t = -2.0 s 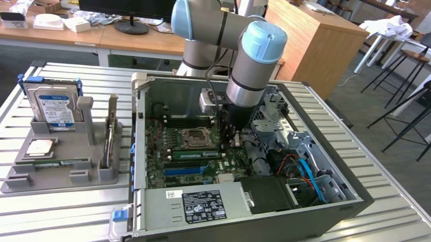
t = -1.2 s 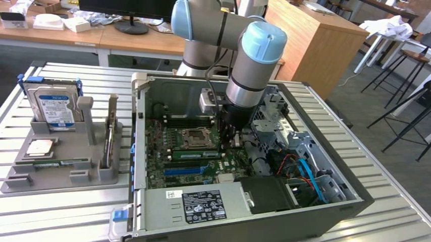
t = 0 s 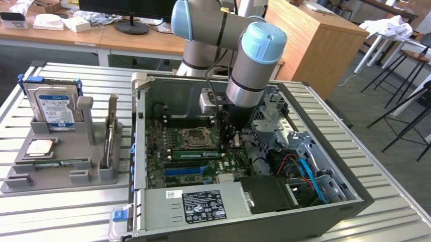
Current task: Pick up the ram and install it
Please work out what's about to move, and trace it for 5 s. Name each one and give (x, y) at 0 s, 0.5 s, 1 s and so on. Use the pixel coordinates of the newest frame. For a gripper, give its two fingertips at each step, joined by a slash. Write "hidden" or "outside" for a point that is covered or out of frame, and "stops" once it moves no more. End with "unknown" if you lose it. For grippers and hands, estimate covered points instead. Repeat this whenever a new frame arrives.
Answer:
black robot gripper: (223, 151)/(223, 149) (224, 149)/(224, 147) (224, 148)/(224, 146) (225, 146)/(225, 144) (226, 144)/(226, 142) (227, 142)/(227, 140) (228, 139)/(228, 137) (228, 138)/(228, 136) (224, 138)/(224, 136) (220, 138)/(220, 136) (216, 139)/(216, 137)

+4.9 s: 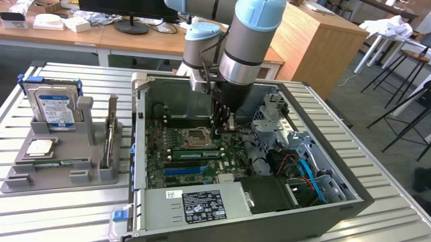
black robot gripper: (217, 138)/(217, 136) (213, 139)/(213, 137) (208, 139)/(208, 137) (204, 139)/(204, 137) (202, 140)/(202, 138) (199, 140)/(199, 138) (197, 140)/(197, 138) (194, 140)/(194, 138) stops

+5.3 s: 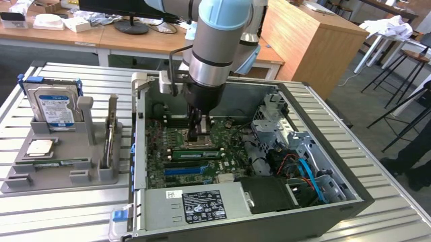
black robot gripper: (192, 141)/(192, 139) (192, 143)/(192, 141) (191, 144)/(191, 142) (191, 146)/(191, 144) (190, 147)/(190, 145) (190, 148)/(190, 146) stops

